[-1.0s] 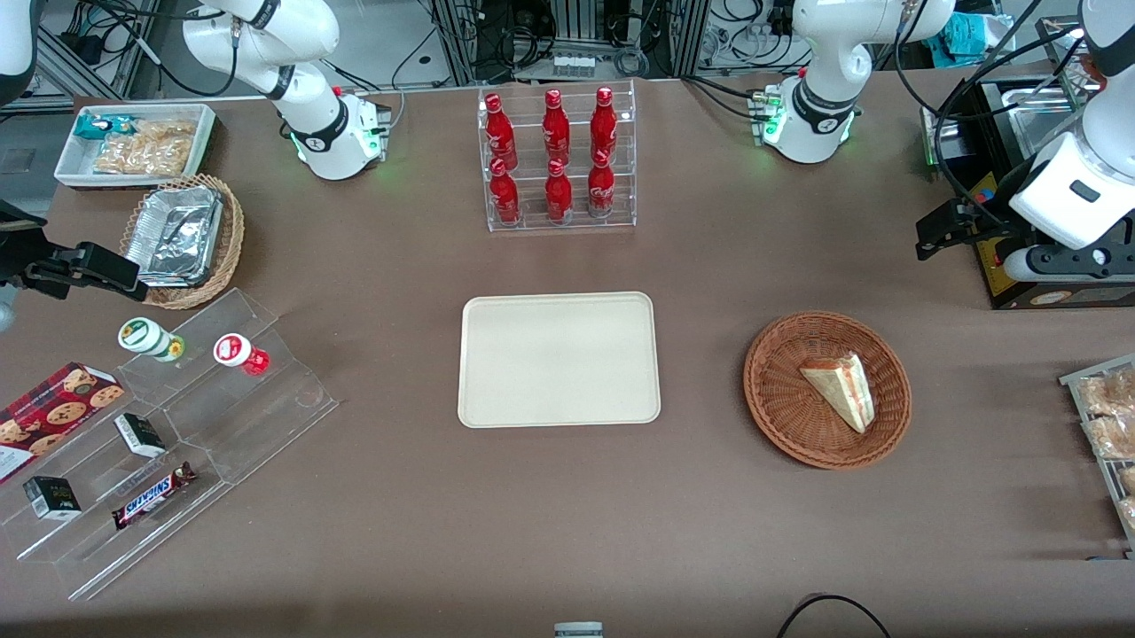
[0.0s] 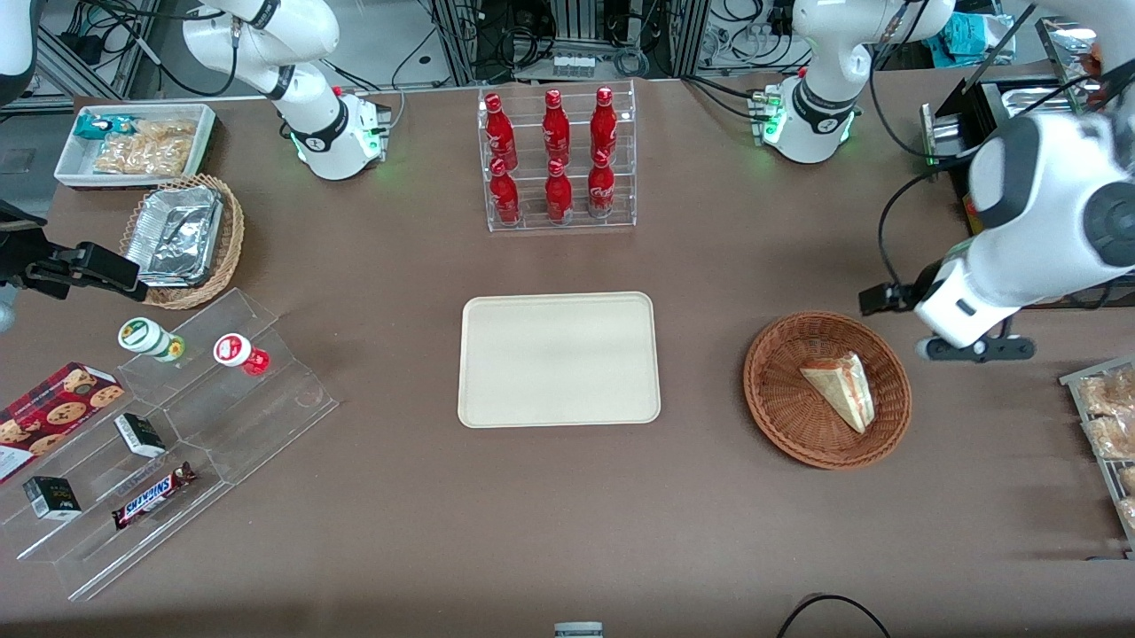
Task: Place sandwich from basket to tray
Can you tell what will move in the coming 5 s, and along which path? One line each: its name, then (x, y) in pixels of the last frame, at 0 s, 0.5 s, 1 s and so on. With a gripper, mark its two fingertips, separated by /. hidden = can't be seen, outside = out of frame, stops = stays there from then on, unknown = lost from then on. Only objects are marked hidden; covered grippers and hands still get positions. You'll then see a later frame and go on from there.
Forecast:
triangular sandwich: (841, 388) (841, 388) (841, 388) (840, 388) (836, 385) (818, 358) (713, 360) (608, 362) (567, 362) stops
gripper: (867, 309)/(926, 308) (852, 348)/(901, 336) (850, 382)/(879, 347) (834, 391)/(860, 354) (836, 390)/(848, 374) (821, 347)/(829, 344) (698, 345)/(706, 344) (592, 350)/(600, 349) (555, 341)/(563, 341) (558, 343)/(565, 342) (541, 345)/(573, 339)

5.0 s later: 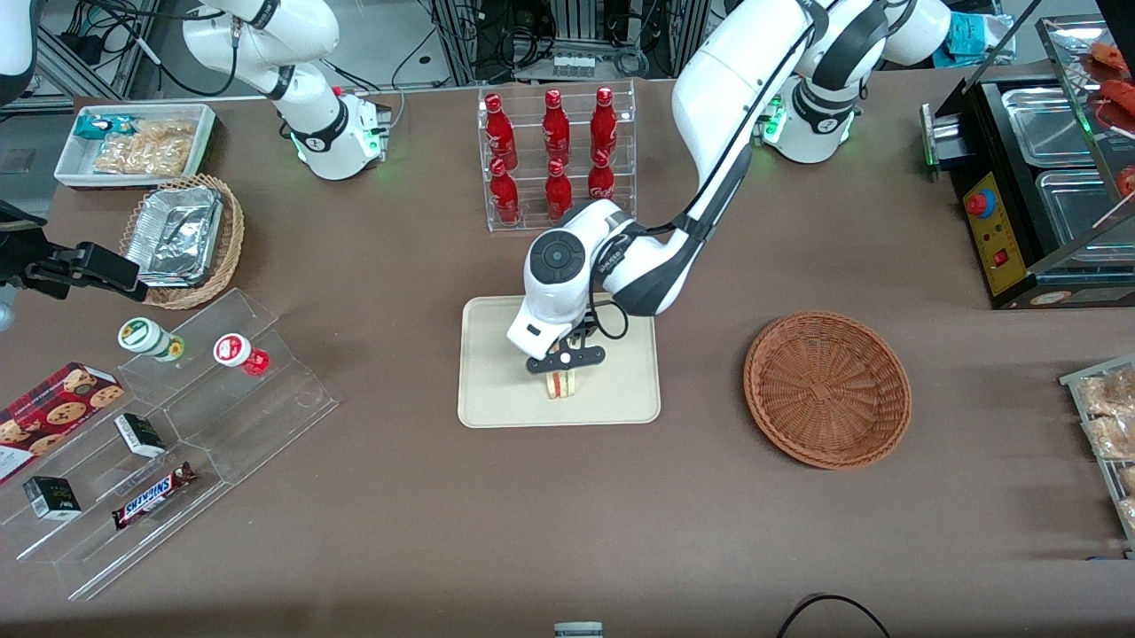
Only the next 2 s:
gripper: (543, 345)/(572, 340) (587, 328)/(638, 309) (698, 317)/(753, 303) (795, 274)/(855, 268) (890, 224)/(956, 225)

